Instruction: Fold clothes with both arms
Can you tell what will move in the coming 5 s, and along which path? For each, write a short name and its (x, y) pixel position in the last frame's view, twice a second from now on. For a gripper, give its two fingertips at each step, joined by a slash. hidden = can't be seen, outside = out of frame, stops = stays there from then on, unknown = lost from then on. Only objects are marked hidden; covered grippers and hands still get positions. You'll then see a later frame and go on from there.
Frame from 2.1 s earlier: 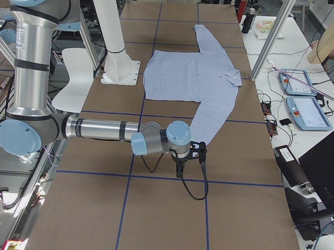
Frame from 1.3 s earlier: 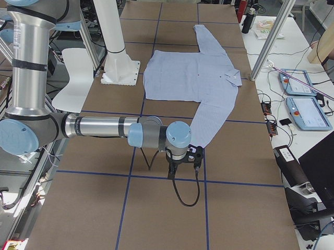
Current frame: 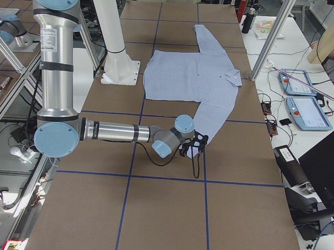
light blue shirt: (197, 83) (197, 83) (197, 83) (197, 82) (197, 82) (196, 80) (194, 77) (194, 75) stops
robot's right gripper: (191, 140)/(185, 153) (189, 140)/(183, 151) (186, 140)/(180, 151) (183, 144)/(181, 148) (187, 130)/(187, 131) (207, 92)/(207, 93) (215, 72)/(215, 73) (214, 61)/(214, 61) (212, 59)/(212, 59) (211, 56)/(211, 57) (211, 50)/(210, 56)

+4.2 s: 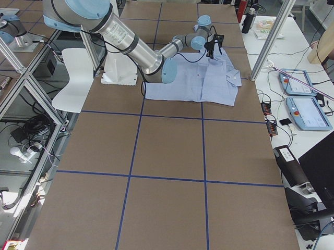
robot's left gripper: outside outside outside (203, 8)/(201, 12) (206, 20)/(205, 23) (202, 21)/(202, 24) (198, 22)/(198, 24) (196, 24)/(197, 26) (195, 25)/(196, 27) (196, 26)/(196, 26) (205, 25)/(205, 25)
robot's right gripper: (212, 58)/(212, 58) (211, 56)/(211, 57) (212, 46)/(209, 55) (207, 48)/(202, 57) (203, 60)/(197, 70) (203, 62)/(197, 73) (203, 63)/(197, 73) (204, 64)/(198, 74) (204, 64)/(198, 74) (204, 64)/(198, 75) (206, 68)/(200, 78)

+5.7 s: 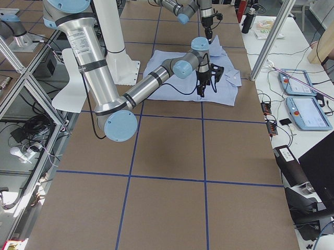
robot's left gripper: (210, 44)/(210, 44) (201, 62)/(201, 62) (198, 71)/(198, 71) (195, 74)/(195, 74) (193, 77)/(195, 79) (190, 70)/(193, 72) (185, 49)/(186, 50) (183, 32)/(182, 32) stops
robot's right gripper: (208, 85)/(203, 96) (207, 89)/(202, 100) (207, 89)/(201, 100) (206, 89)/(201, 100) (205, 90)/(199, 101) (197, 84)/(191, 95) (179, 77)/(171, 86) (159, 85)/(151, 92) (151, 91)/(142, 97) (148, 93)/(140, 99) (147, 94)/(142, 98)

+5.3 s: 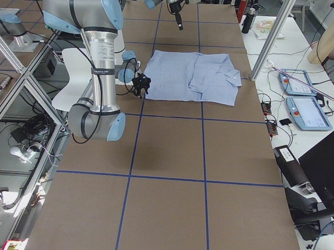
robot's left gripper: (182, 30)/(182, 30) (182, 30)/(182, 31) (182, 30)/(182, 31) (182, 30)/(182, 31) (182, 30)/(182, 30) (182, 30)/(182, 31) (176, 31)/(177, 33) (166, 38)/(168, 41) (160, 42)/(163, 45) (160, 44)/(162, 47) (160, 47)/(162, 50)
robot's right gripper: (147, 94)/(141, 98) (147, 95)/(142, 99) (147, 95)/(142, 98) (147, 96)/(143, 98) (146, 97)/(145, 98) (146, 96)/(146, 96) (147, 92)/(147, 92) stops

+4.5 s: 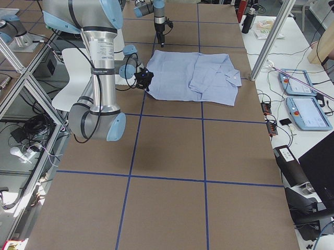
light blue shirt: (192, 78) (192, 78) (192, 78) (192, 78) (192, 78) (192, 77) (191, 76) (187, 74) (185, 72) (188, 72) (194, 73)
robot's left gripper: (160, 44)/(162, 47) (160, 47)/(162, 50) (157, 49)/(159, 52) (156, 50)/(157, 52) (156, 50)/(157, 52) (156, 51)/(157, 51) (155, 46)/(155, 46) (148, 42)/(148, 42) (147, 41)/(147, 41) (151, 39)/(151, 39) (170, 39)/(170, 39)
robot's right gripper: (148, 91)/(148, 91) (149, 90)/(149, 90) (149, 90)/(149, 90) (149, 89)/(149, 89) (149, 89)/(149, 89) (149, 89)/(149, 89) (149, 89)/(149, 89) (147, 88)/(147, 88) (143, 83)/(143, 83) (144, 79)/(144, 79) (166, 76)/(166, 76)

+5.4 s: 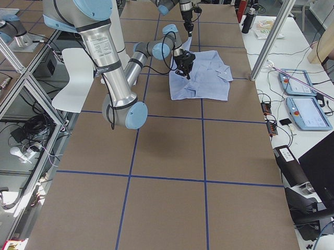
light blue shirt: (200, 74) (203, 74) (206, 74) stops
robot's left gripper: (190, 37)/(190, 37) (206, 34)/(206, 34) (215, 40)/(215, 40) (219, 44)/(219, 44) (219, 44)/(220, 45) (221, 40)/(223, 41) (220, 36)/(222, 37) stops
robot's right gripper: (189, 79)/(189, 79) (211, 84)/(211, 84) (224, 86)/(224, 86) (227, 95)/(227, 95) (228, 96)/(225, 98) (219, 89)/(213, 94) (196, 92)/(191, 96) (193, 93)/(187, 98) (190, 94)/(187, 96) (187, 93)/(187, 93) (192, 91)/(189, 93)

